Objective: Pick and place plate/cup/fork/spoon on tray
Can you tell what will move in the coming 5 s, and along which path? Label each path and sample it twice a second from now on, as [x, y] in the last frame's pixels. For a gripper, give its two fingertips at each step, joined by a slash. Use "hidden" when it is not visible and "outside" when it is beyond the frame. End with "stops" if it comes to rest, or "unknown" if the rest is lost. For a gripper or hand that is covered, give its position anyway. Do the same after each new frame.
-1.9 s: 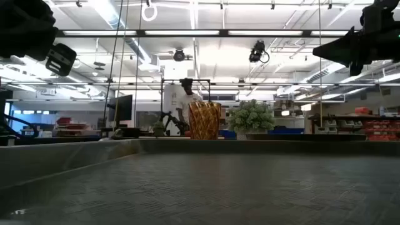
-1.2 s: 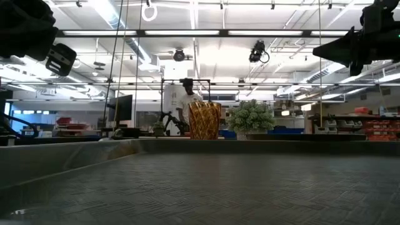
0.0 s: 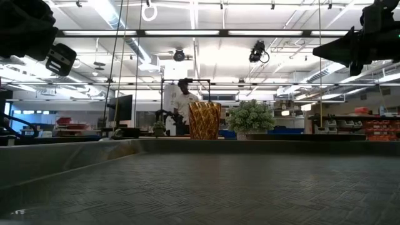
robot's left gripper: [56, 31]/[52, 28] [56, 31]/[51, 28] outside outside outside [94, 4]/outside [124, 18]/[122, 14] outside [199, 50]/[199, 48] [198, 75]/[200, 73] [193, 101]/[198, 98]
robot's right gripper: [313, 51]/[313, 51] [313, 51]/[313, 51] [313, 51]/[313, 51] [313, 51]/[313, 51] [314, 43]/[314, 44] [317, 30]/[317, 31] [315, 38]/[315, 38] [304, 51]/[304, 52] [290, 54]/[290, 54] [279, 69]/[279, 70] [275, 70]/[276, 71]

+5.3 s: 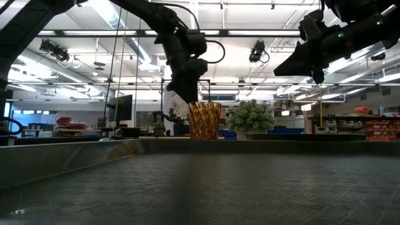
amber foil-lined cup: [204, 123] [204, 123] [202, 123] [199, 121] [198, 116] [210, 88] [246, 81] [265, 100] [264, 109] stops
robot's left gripper: [193, 106]/[198, 103] [192, 111]/[197, 108] [190, 113]/[193, 112] [193, 112]/[193, 112] [194, 103]/[194, 103] [211, 78]/[211, 77] [246, 76]/[246, 75] [260, 90]/[260, 89] [264, 96]/[266, 92] [253, 94]/[255, 88] [253, 26]/[252, 18]
robot's right gripper: [275, 70]/[276, 71] [274, 66]/[274, 67] [274, 66]/[274, 67] [273, 65]/[274, 66] [273, 65]/[274, 66] [273, 65]/[274, 66] [279, 72]/[280, 73] [283, 67]/[284, 68] stops

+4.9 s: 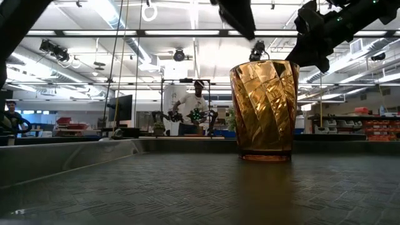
robot's left gripper: [254, 37]/[254, 29] [227, 17]/[220, 10] [212, 14]/[204, 9] [197, 33]/[191, 30] [178, 76]/[170, 74] [189, 86]/[189, 83] [185, 105]/[184, 102] [188, 118]/[190, 116] [211, 125]/[214, 121] [226, 125]/[228, 120] [218, 136]/[225, 131]
robot's right gripper: [282, 66]/[283, 67] [281, 64]/[281, 65] [281, 63]/[281, 64] [279, 61]/[280, 62] [279, 60]/[279, 61] [268, 29]/[268, 29] [266, 21]/[266, 21] [266, 20]/[266, 20] [266, 19]/[266, 20] [259, 31]/[259, 32] [264, 24]/[264, 25]

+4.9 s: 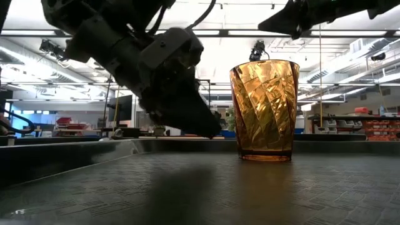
amber foil-lined cup: [264, 109] [284, 110] [306, 110] [315, 110] [327, 111] [335, 111] [338, 111] [339, 111] [359, 112] [394, 113] [394, 113]
robot's left gripper: [217, 135]/[223, 130] [240, 141]/[251, 138] [258, 150]/[271, 149] [278, 140]/[291, 136] [289, 143]/[303, 138] [299, 127]/[312, 121] [307, 133]/[321, 125] [303, 117]/[317, 111] [322, 137]/[337, 134] [340, 129]/[356, 125] [305, 123]/[316, 123]
robot's right gripper: [262, 26]/[262, 27] [269, 28]/[269, 28] [273, 22]/[273, 23] [273, 20]/[273, 21] [273, 20]/[272, 20] [273, 20]/[272, 20] [275, 18]/[275, 19] [281, 18]/[280, 19] stops

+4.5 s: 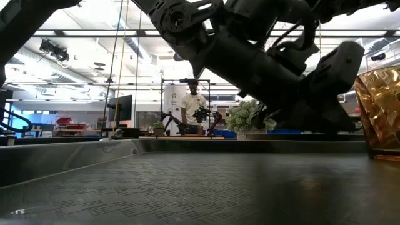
robot's left gripper: [340, 129]/[356, 125] [305, 123]/[316, 123] [257, 122]/[260, 123] [214, 119]/[214, 120] [200, 115]/[200, 116] [194, 117]/[195, 118] [219, 106]/[227, 101] [239, 121]/[253, 112] [240, 131]/[254, 124] [244, 123]/[256, 118] [243, 134]/[256, 131]
robot's right gripper: [281, 17]/[280, 18] [282, 18]/[281, 19] [284, 32]/[284, 32] [286, 35]/[285, 36] [286, 35]/[285, 35] [284, 30]/[284, 30] [282, 32]/[282, 32] [280, 28]/[280, 28] [280, 26]/[280, 26] stops

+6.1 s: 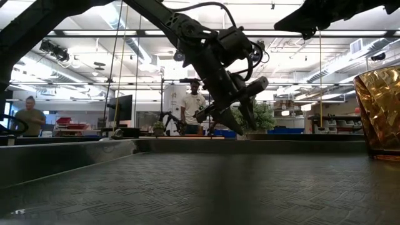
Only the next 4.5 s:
dark round plate: [306, 139] [306, 139] [306, 138] [307, 136] [308, 135] [309, 132] [310, 127] [303, 126] [294, 124] [289, 121]
robot's left gripper: [244, 134]/[257, 129] [243, 141]/[257, 137] [245, 142]/[256, 139] [251, 137]/[259, 134] [250, 138]/[257, 135] [252, 138]/[256, 136] [252, 137]/[253, 136] [249, 139]/[250, 138] [242, 137]/[243, 137] [239, 140]/[240, 140]

